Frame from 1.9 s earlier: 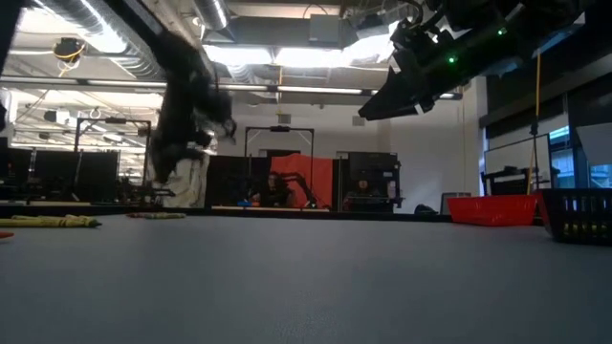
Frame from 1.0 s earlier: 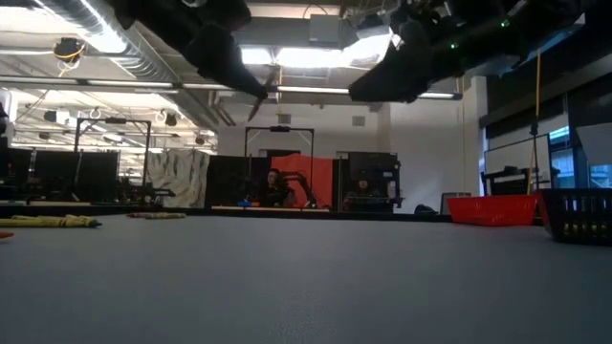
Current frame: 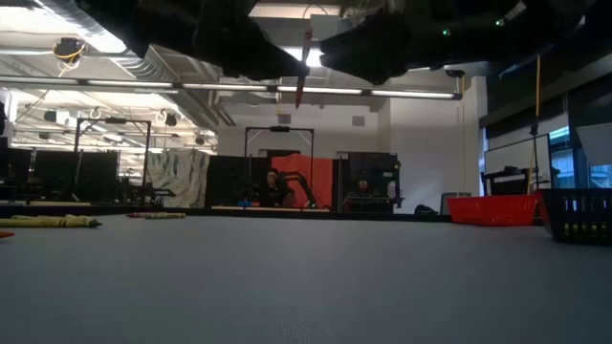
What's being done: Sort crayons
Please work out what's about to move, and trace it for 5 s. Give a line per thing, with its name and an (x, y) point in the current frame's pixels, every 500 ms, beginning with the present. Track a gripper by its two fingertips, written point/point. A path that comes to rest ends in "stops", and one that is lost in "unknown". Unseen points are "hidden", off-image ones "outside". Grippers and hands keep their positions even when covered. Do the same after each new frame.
orange crayon: (303, 67) (304, 67) (309, 68) (377, 85) (430, 129) (466, 174) (471, 195) hidden hidden hidden hidden
robot's left gripper: (307, 71)/(306, 71) (309, 69)/(308, 68) (309, 70)/(308, 69) (306, 82)/(306, 81) (306, 82)/(306, 81) (306, 82)/(306, 81) (306, 82)/(306, 81) (306, 82)/(306, 81) (268, 130)/(272, 132) (199, 153)/(204, 155) (158, 197)/(164, 199)
robot's right gripper: (321, 46)/(320, 60) (294, 39)/(294, 50) (295, 46)/(295, 48) (366, 77)/(368, 77) (418, 125)/(421, 124) (454, 172)/(456, 171) (463, 195)/(470, 192) (404, 137)/(414, 136) (371, 113)/(378, 115) stops

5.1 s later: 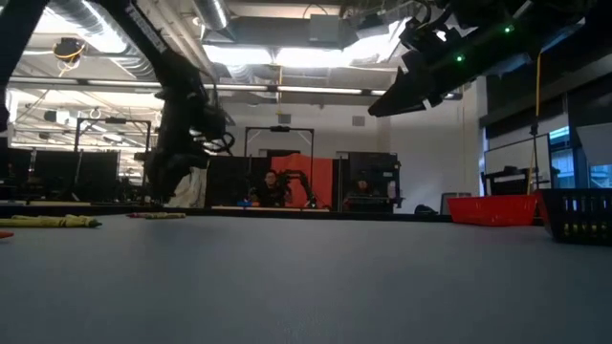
pink-red crayon: (146, 215) (146, 215) (146, 215) (167, 189) (231, 128) (292, 82) (313, 58) (319, 56) (328, 67) (468, 43) hidden
robot's left gripper: (157, 202)/(163, 203) (149, 213)/(156, 214) (152, 217)/(155, 217) (162, 202)/(163, 202) (253, 108)/(253, 108) (298, 62)/(298, 61) (314, 40)/(314, 39) (321, 40)/(321, 39) (318, 48)/(318, 44) (300, 75)/(297, 69) (299, 77)/(296, 72)
robot's right gripper: (369, 112)/(375, 114) (369, 112)/(375, 114) (369, 112)/(375, 114) (369, 111)/(375, 114) (374, 117)/(375, 124) (364, 95)/(364, 109) (334, 62)/(327, 81) (308, 45)/(305, 58) (312, 70)/(312, 72) (418, 67)/(415, 71) outside

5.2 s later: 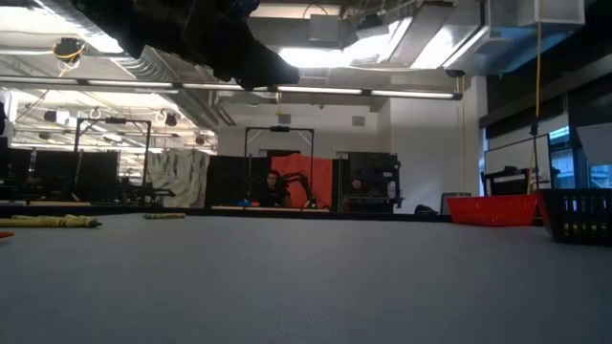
pink-red crayon: hidden hidden hidden hidden hidden hidden hidden (177, 188) (219, 138) (274, 78) (299, 64)
robot's left gripper: (299, 78)/(295, 73) (298, 79)/(295, 75) (284, 113)/(285, 111) (225, 153)/(228, 155) (176, 173)/(181, 175) (158, 210)/(163, 211) (157, 222)/(162, 223) (162, 216)/(163, 216) (218, 138)/(218, 138) (278, 73)/(278, 73) (306, 76)/(306, 75)
robot's right gripper: outside outside (554, 91)/(544, 101) (418, 104)/(424, 95) (364, 141)/(367, 139) (357, 150)/(360, 147) (358, 150)/(361, 148) (356, 149)/(360, 148) (355, 148)/(360, 147) (322, 117)/(325, 121) (293, 89)/(295, 94)

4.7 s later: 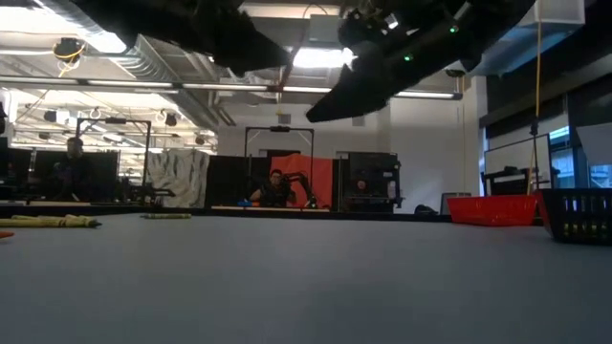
pink-red crayon: (292, 60) (304, 67) (307, 67) (330, 65) (423, 46) hidden hidden hidden hidden hidden hidden
robot's left gripper: (293, 61)/(293, 61) (308, 72)/(308, 72) (308, 68)/(308, 68) (294, 68)/(293, 62) (279, 81)/(277, 77) (279, 81)/(277, 76) (281, 78)/(278, 74) (283, 72)/(281, 69) (283, 73)/(281, 70) (239, 116)/(242, 116) (196, 158)/(201, 158)
robot's right gripper: (308, 116)/(311, 119) (290, 78)/(292, 83) (288, 88)/(288, 89) (305, 90)/(305, 91) (407, 79)/(405, 81) outside outside outside outside (470, 121)/(471, 120) (442, 125)/(445, 122)

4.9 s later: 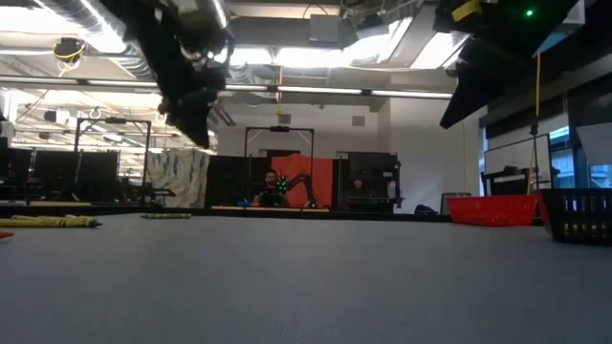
yellow-green crayon: (165, 216) (165, 216) (165, 216) (165, 216) (165, 216) (217, 165) (265, 115) (296, 74) (304, 51) (329, 39) (425, 68)
robot's left gripper: (201, 148)/(206, 149) (179, 198)/(184, 198) (169, 217)/(174, 217) (173, 217)/(174, 217) (169, 226)/(170, 226) (205, 192)/(206, 192) (280, 106)/(280, 106) (303, 58)/(303, 58) (316, 10)/(316, 9) (317, 14)/(317, 13) (296, 50)/(294, 45)
robot's right gripper: (444, 127)/(447, 123) (444, 128)/(447, 125) (445, 133)/(447, 130) (451, 150)/(453, 146) (450, 149)/(452, 146) (444, 147)/(447, 143) (394, 134)/(398, 128) (339, 67)/(343, 71) (297, 41)/(302, 51) (297, 43)/(298, 43) (345, 59)/(345, 60)

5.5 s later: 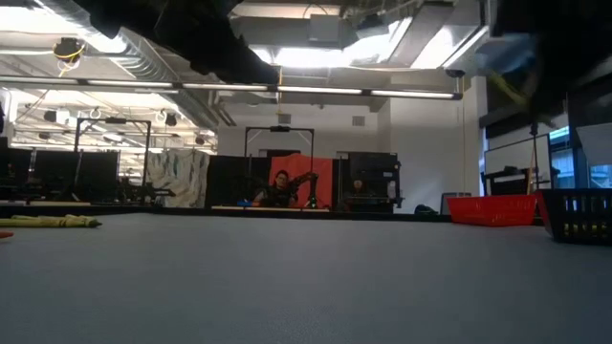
yellow crayon: (80, 221) (80, 221) (80, 221) (80, 221) (80, 221) (80, 221) (80, 221) (87, 220) (94, 220) (188, 164) (281, 109)
robot's left gripper: (278, 80)/(274, 76) (278, 80)/(274, 76) (270, 94)/(266, 91) (189, 126)/(183, 123) (113, 183)/(101, 182) (100, 212)/(84, 213) (99, 218)/(83, 219) (101, 219)/(87, 220) (97, 229)/(90, 229) (170, 197)/(170, 197) (294, 101)/(293, 101)
robot's right gripper: (525, 119)/(524, 121) outside outside (451, 76)/(449, 83) (427, 108)/(427, 110) (428, 124)/(427, 123) (428, 123)/(427, 123) (428, 123)/(427, 123) (427, 123)/(426, 123) (425, 121)/(426, 121) (397, 99)/(399, 100)

